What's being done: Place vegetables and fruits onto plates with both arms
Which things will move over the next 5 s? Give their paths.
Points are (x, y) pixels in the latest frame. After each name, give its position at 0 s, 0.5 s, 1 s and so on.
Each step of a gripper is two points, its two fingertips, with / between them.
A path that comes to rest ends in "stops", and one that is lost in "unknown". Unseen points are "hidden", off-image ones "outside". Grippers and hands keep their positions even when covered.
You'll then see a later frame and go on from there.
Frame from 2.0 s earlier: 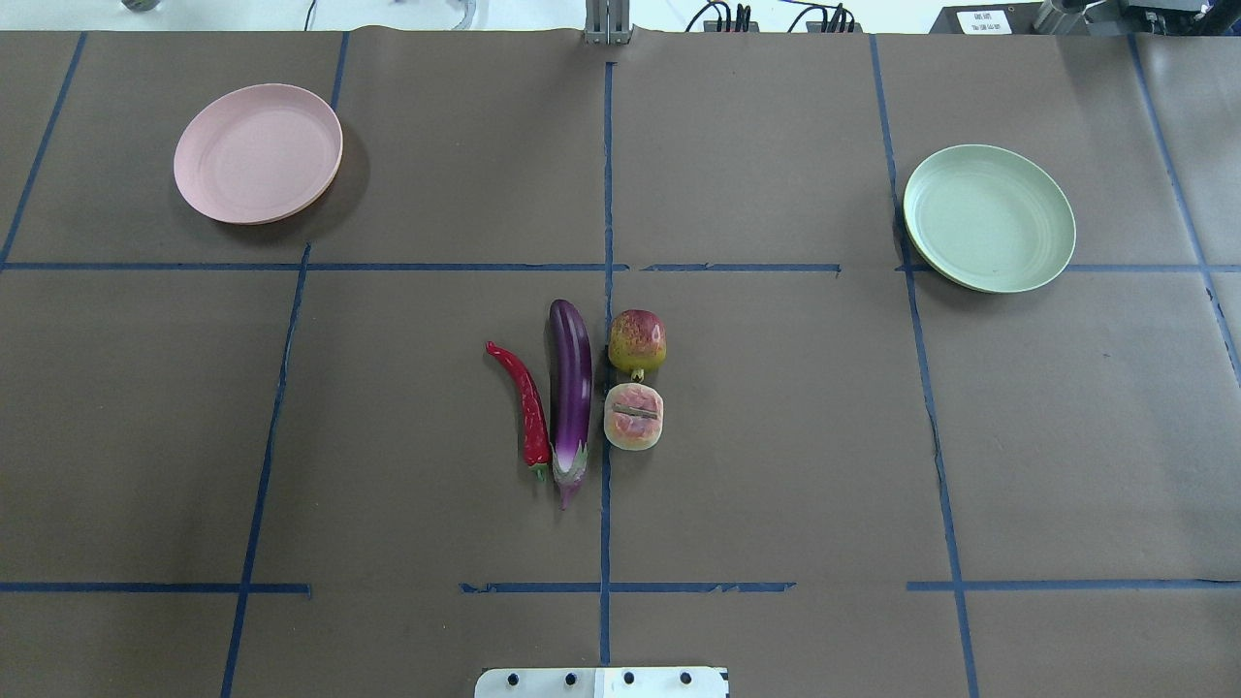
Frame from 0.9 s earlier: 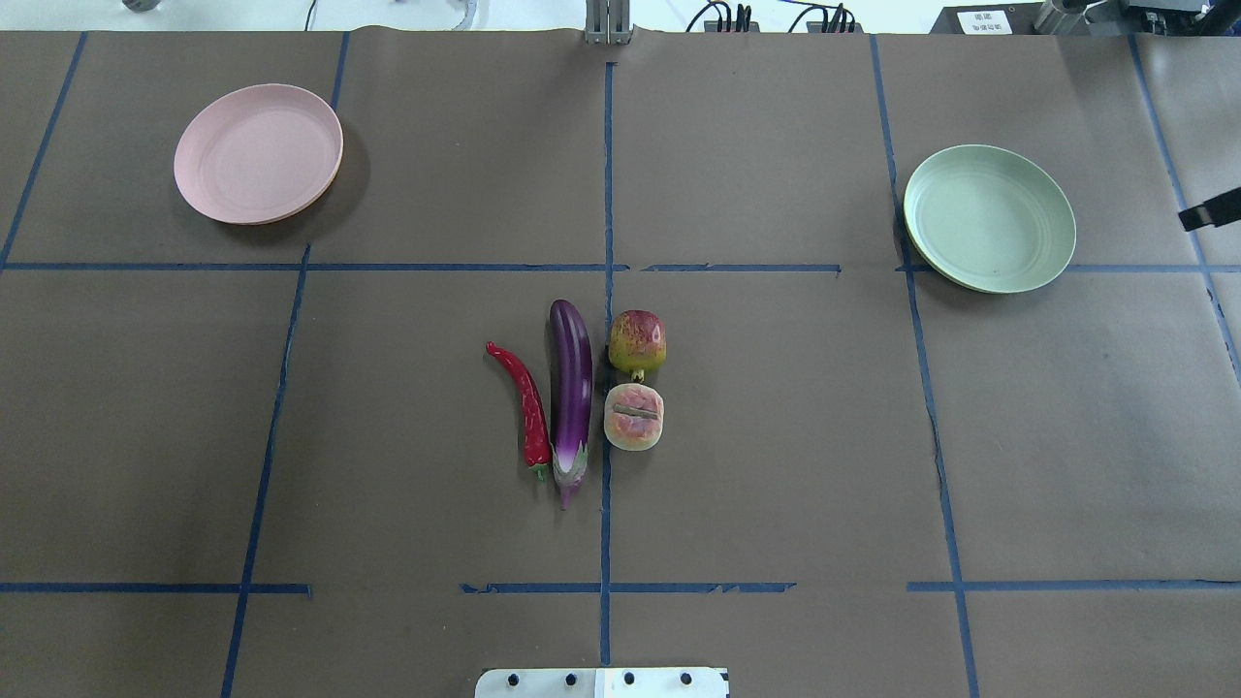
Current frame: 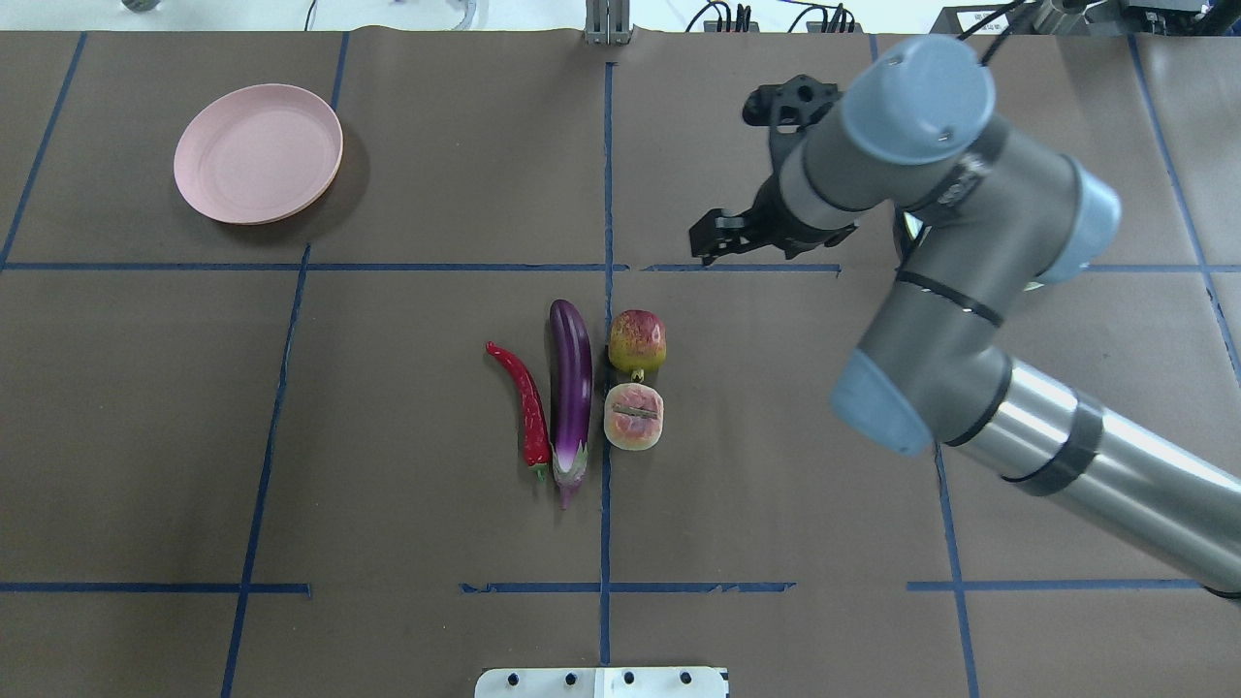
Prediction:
red-green pomegranate: (638, 343) (638, 343) (638, 343) (637, 337) (634, 324) (742, 220) (981, 188) (1035, 214) (1032, 225) hidden (1032, 225)
robot's right gripper: (707, 257)/(782, 251) (593, 277)/(668, 274) (591, 314)/(663, 309) (599, 344)/(666, 336) (605, 327)/(660, 323) (712, 214)/(767, 207) (946, 200)/(993, 181) (1004, 228)/(1051, 207) (983, 216)/(1042, 191) (807, 222)/(876, 213) (625, 358)/(700, 358)

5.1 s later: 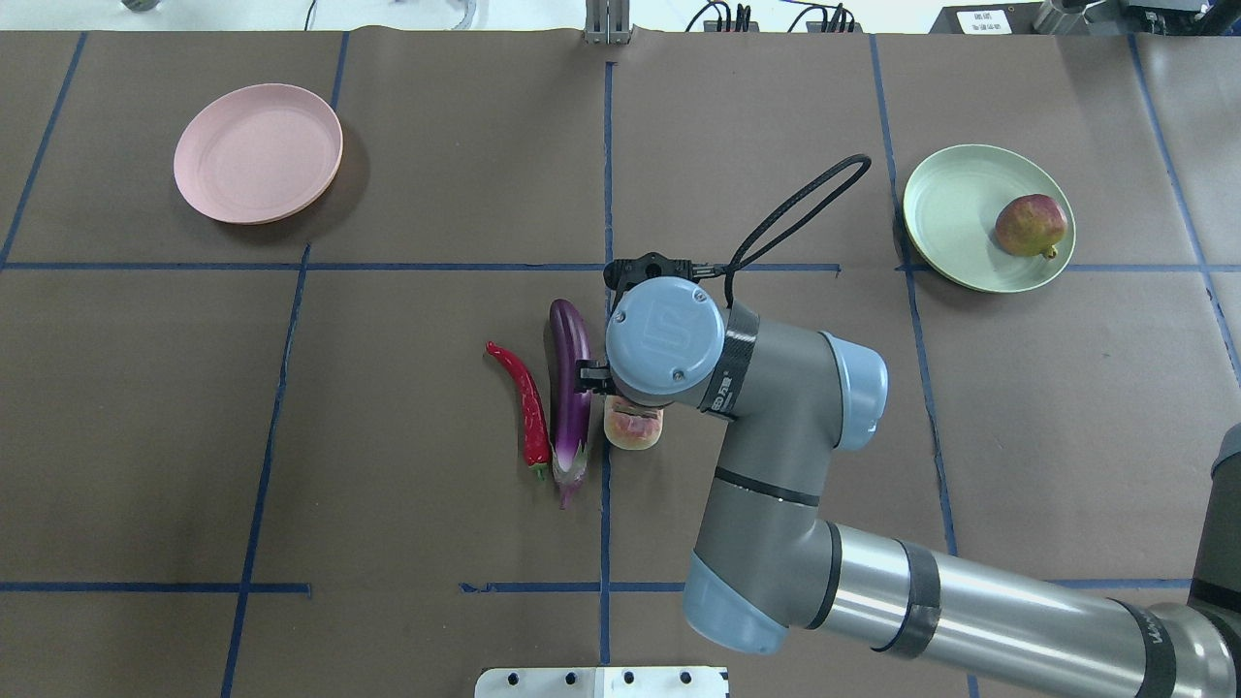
pink flat peach: (632, 415) (632, 415) (632, 413) (757, 344) (882, 274) (989, 221) (981, 248) (972, 237) stops
robot's left gripper: outside outside outside outside outside outside outside outside outside outside (106, 248)/(173, 262)
robot's right gripper: (607, 383)/(682, 383) (596, 411)/(670, 411) (599, 410)/(664, 410) (666, 298)/(721, 296) (888, 217)/(939, 203) (956, 222)/(1010, 202) (992, 159)/(1062, 142) (1176, 151)/outside outside outside outside

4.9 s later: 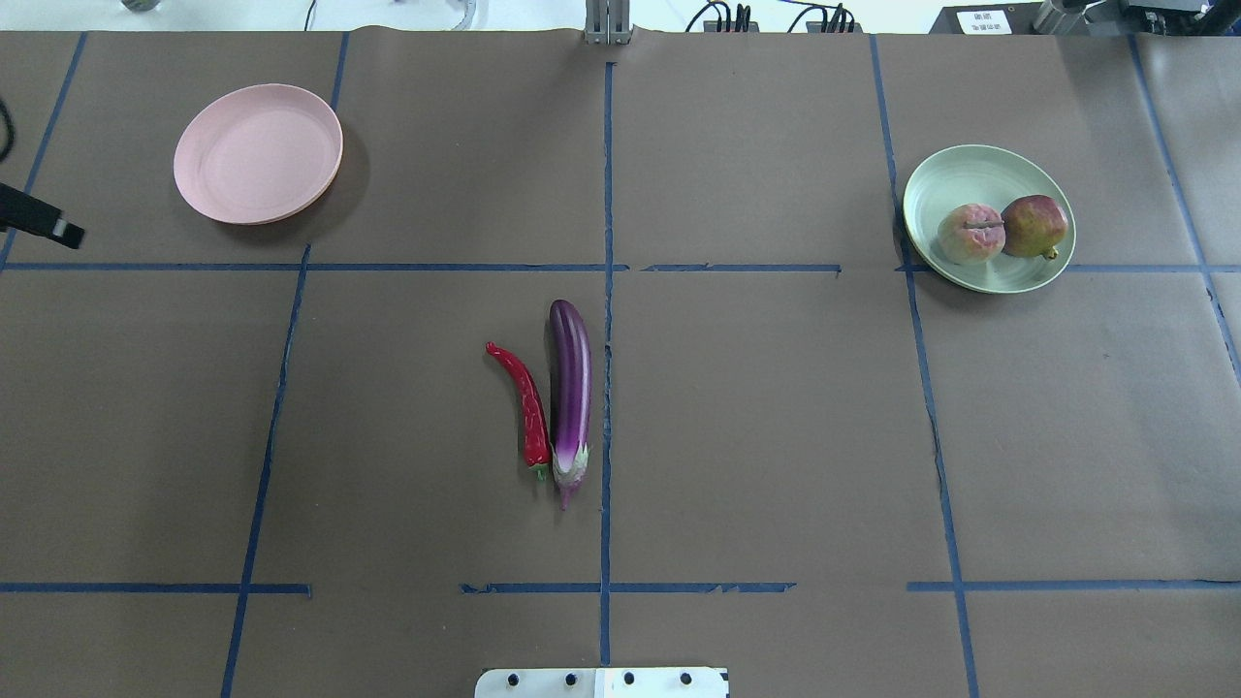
purple eggplant: (570, 397) (570, 397) (570, 397) (570, 397) (573, 393) (565, 360) (447, 229) (332, 163) (284, 143) stops
robot's left gripper: (18, 228)/(85, 244) (284, 301)/(356, 308) (465, 345)/(541, 338) (540, 376)/(612, 368) (560, 389)/(611, 383) (572, 355)/(594, 352) (453, 216)/(476, 213) (310, 147)/(331, 148) (267, 136)/(301, 138) (292, 135)/(357, 133) (408, 266)/(479, 254)

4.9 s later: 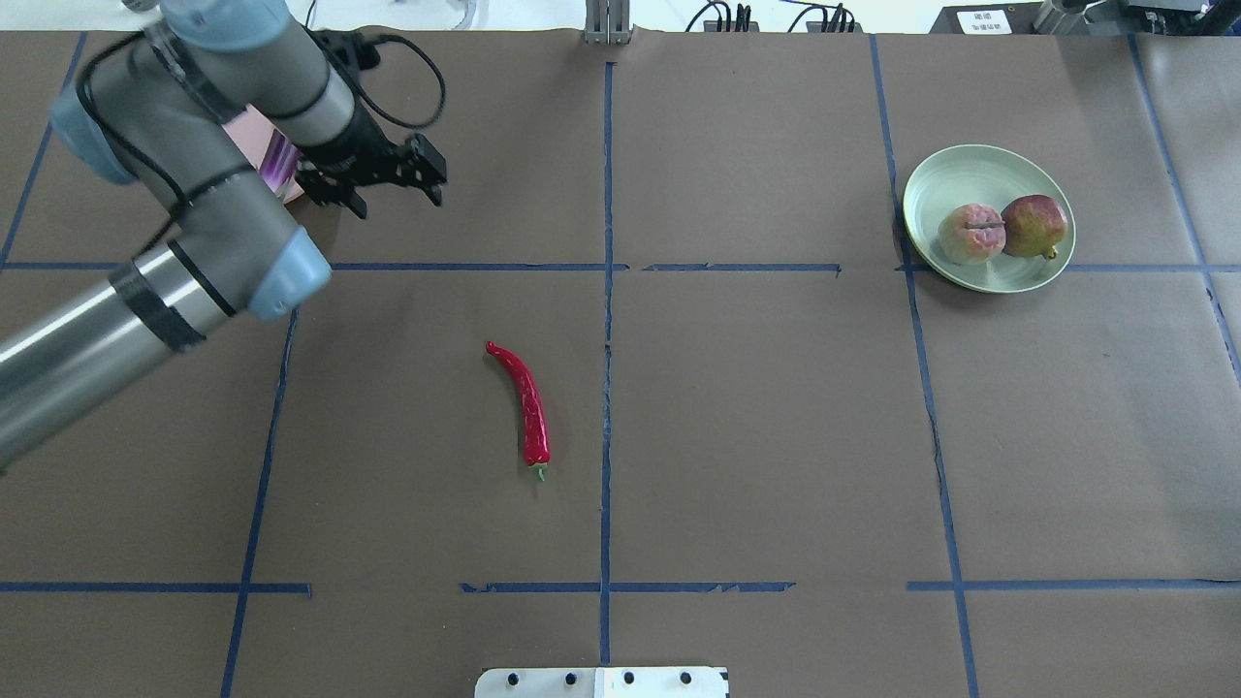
red chili pepper: (525, 407) (525, 407) (522, 395) (509, 355) (407, 235) (265, 131) (217, 104) (230, 113) (243, 122) stops
robot's left gripper: (370, 215)/(438, 204) (492, 378)/(566, 364) (513, 450)/(576, 441) (530, 431)/(552, 428) (423, 282)/(445, 279) (243, 147)/(266, 150) (191, 121)/(233, 128) (132, 90)/(204, 96) outside/(13, 52) outside outside

